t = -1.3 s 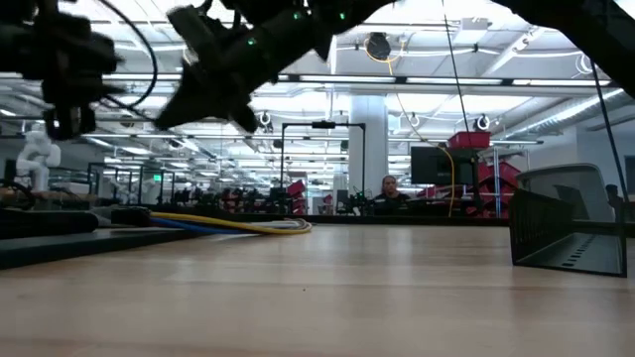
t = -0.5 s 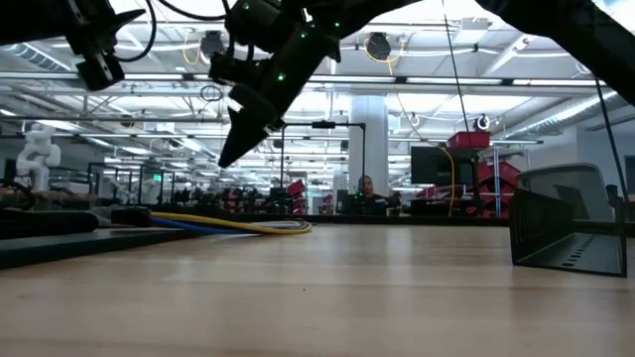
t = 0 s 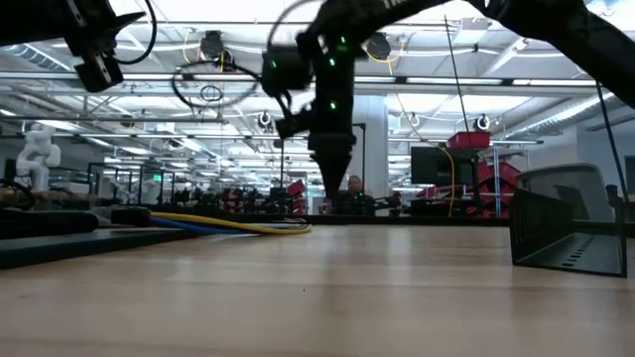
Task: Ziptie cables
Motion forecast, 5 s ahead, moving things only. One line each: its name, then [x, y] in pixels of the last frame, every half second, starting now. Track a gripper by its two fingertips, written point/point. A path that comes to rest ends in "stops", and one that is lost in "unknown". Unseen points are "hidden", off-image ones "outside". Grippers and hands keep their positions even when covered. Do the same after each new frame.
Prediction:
black zip tie: [223, 16] [227, 16] [230, 17] [236, 34] [245, 108] [235, 130] [245, 167] [254, 203] [260, 225] stops
robot's left gripper: [147, 16]/outside [148, 18]/outside [150, 20]/outside [151, 16]/outside [141, 113]/[141, 91] [98, 163]/[97, 143] [91, 217]/[86, 207] [94, 213]/[88, 201] [91, 211]/[85, 198] [37, 223]/[21, 208] [32, 225]/[14, 210]
robot's right gripper: [329, 199]/[331, 194] [328, 212]/[331, 214] [342, 243]/[342, 242] [342, 150]/[342, 150] [363, 123]/[363, 123] [367, 145]/[367, 145] [372, 148]/[372, 148] [373, 152]/[372, 152] [394, 151]/[390, 154] [321, 156]/[341, 176] [361, 173]/[374, 179]

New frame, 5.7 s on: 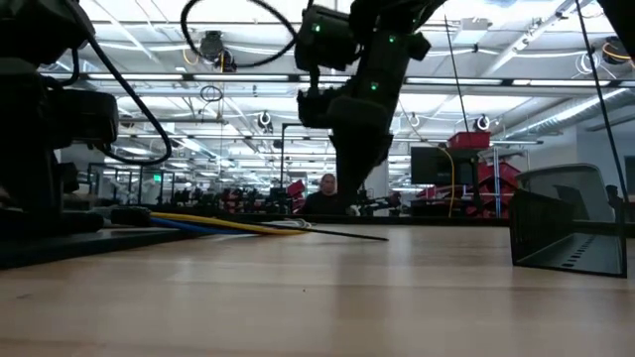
black zip tie: [260, 224] [260, 224] [260, 224] [342, 195] [347, 126] [346, 115] [350, 112] [351, 101] [359, 82] [369, 60] [367, 88]
bundle of coloured cables: [213, 222] [213, 222] [213, 222] [213, 222] [213, 222] [213, 222] [213, 222] [213, 222] [234, 190] [260, 149] [242, 106]
robot's left gripper: [49, 226]/[40, 211] [50, 226]/[41, 212] [52, 226]/[43, 212] [73, 188]/[61, 168] [139, 168]/[132, 157] [159, 177]/[154, 163] [206, 222]/[194, 213] [214, 245]/[203, 240] [207, 238]/[206, 238] [225, 96]/[224, 94] [208, 28]/[209, 26]
robot's right gripper: [340, 205]/[343, 206] [318, 218]/[324, 221] [326, 240]/[329, 239] [392, 205]/[392, 205] [396, 112]/[396, 112] [392, 115]/[392, 115] [392, 113]/[392, 113] [393, 100]/[393, 100] [394, 87]/[394, 87] [403, 65]/[403, 65] [443, 117]/[443, 117]

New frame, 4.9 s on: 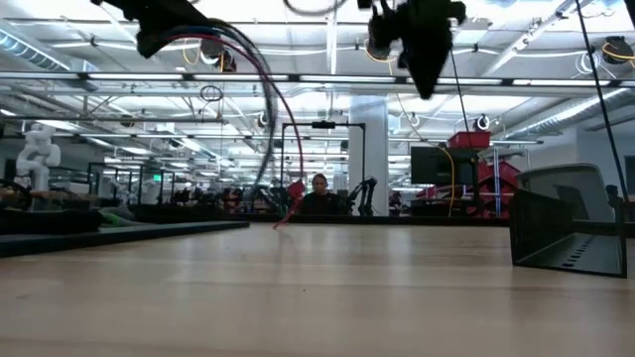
black zip tie: [382, 88] [308, 86] [288, 85] [285, 82] [283, 75] [282, 65] [280, 60] [278, 56] [282, 54] [287, 53] [293, 53]
bundle of coloured cables: [248, 104] [220, 111] [259, 107] [256, 111] [255, 115] [256, 118] [254, 121] [253, 123] [262, 141] [273, 162] [284, 183]
robot's left gripper: [212, 30]/[212, 27] [233, 36]/[234, 34] [240, 11]/[241, 9] [250, 19]/[251, 17] [253, 21]/[254, 19] [247, 10]/[248, 8] [248, 10]/[249, 8] [253, 30]/[254, 28] [251, 47]/[254, 41] [253, 27]/[254, 24] [252, 29]/[255, 23]
robot's right gripper: [428, 101]/[428, 101] [340, 97]/[340, 97] [305, 94]/[305, 94] [299, 90]/[299, 90] [299, 75]/[299, 75] [315, 79]/[315, 79] [302, 68]/[302, 68] [299, 60]/[299, 60] [300, 54]/[300, 54] [297, 50]/[297, 50] [297, 49]/[297, 49]

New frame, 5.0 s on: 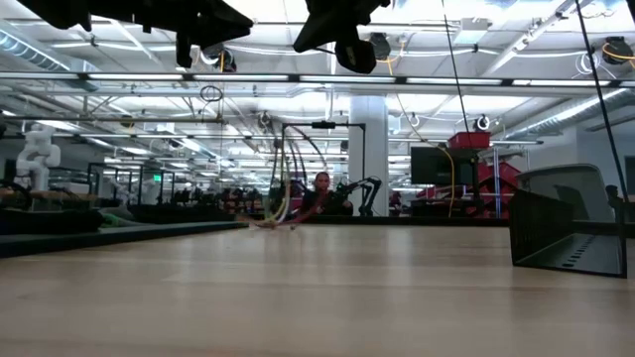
black zip tie: [293, 53] [295, 90] [298, 126] [295, 146] [290, 161] [288, 163] [289, 159] stops
bundle of coloured cables: [284, 183] [294, 198] [304, 213] [306, 220] [306, 225] [307, 226] [309, 227] [310, 227] [309, 227] [309, 227] [302, 227]
robot's left gripper: [252, 29]/[255, 23] [247, 50]/[250, 43] [224, 99]/[227, 93] [217, 123]/[218, 116] [248, 190]/[249, 185] [254, 208]/[253, 207] [260, 222]/[259, 222] [262, 219]/[259, 221] [268, 228]/[265, 233] [265, 233]/[264, 234] [242, 236]/[241, 237]
robot's right gripper: [297, 49]/[297, 49] [302, 53]/[302, 53] [325, 84]/[325, 84] [315, 164]/[316, 164] [324, 171]/[324, 171] [324, 170]/[324, 170] [316, 157]/[316, 157] [314, 149]/[314, 149] [311, 147]/[311, 147] [310, 147]/[310, 147] [319, 152]/[319, 152]

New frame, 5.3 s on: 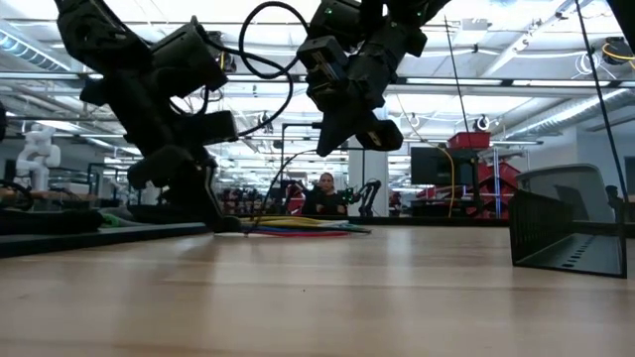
black zip tie: [287, 162] [281, 148] [277, 135] [271, 138] [270, 147] [273, 147] [274, 147] [277, 148] [279, 149] [280, 187] [286, 191]
bundle of coloured cables: [292, 226] [289, 207] [293, 199] [286, 192] [272, 187] [264, 185] [264, 191] [266, 205] [267, 219] stops
robot's left gripper: [222, 230]/[221, 231] [217, 195]/[217, 195] [216, 183]/[216, 183] [198, 174]/[198, 174] [183, 149]/[183, 149] [174, 143]/[174, 143] [173, 164]/[172, 165] [179, 161]/[176, 162] [220, 180]/[223, 176] [228, 213]/[231, 209] [223, 216]/[226, 213]
robot's right gripper: [320, 153]/[320, 153] [321, 153]/[321, 153] [321, 153]/[321, 153] [325, 154]/[325, 154] [330, 154]/[330, 154] [338, 158]/[338, 158] [328, 153]/[328, 153] [316, 146]/[316, 146] [296, 133]/[296, 133] [283, 125]/[290, 133] [300, 143]/[309, 150]

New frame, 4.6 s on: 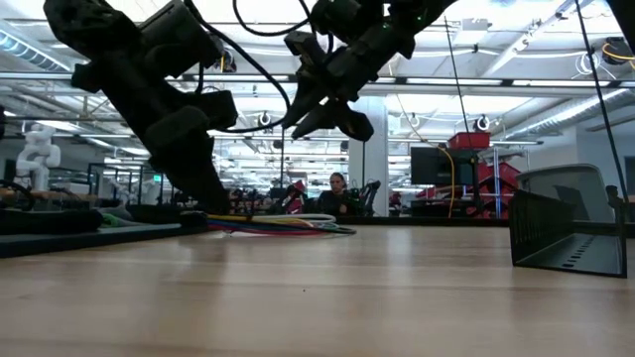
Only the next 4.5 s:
black zip tie: [280, 199] [288, 189] [269, 201] [251, 213] [236, 222] stops
robot's left gripper: [226, 214]/[229, 211] [217, 219]/[219, 217] [206, 221]/[204, 225] [223, 206]/[220, 211] [191, 200]/[181, 207] [222, 175]/[199, 189] [230, 204]/[208, 219] [232, 199]/[218, 206] [232, 200]/[221, 206] [226, 216]/[215, 221]
robot's right gripper: [284, 127]/[292, 137] [313, 152]/[322, 157] [389, 139]/[395, 140] [417, 132]/[426, 145] [319, 138]/[326, 152] [323, 155]/[330, 166] [324, 141]/[331, 153] [324, 137]/[331, 150] [322, 130]/[329, 144] [320, 125]/[326, 139]

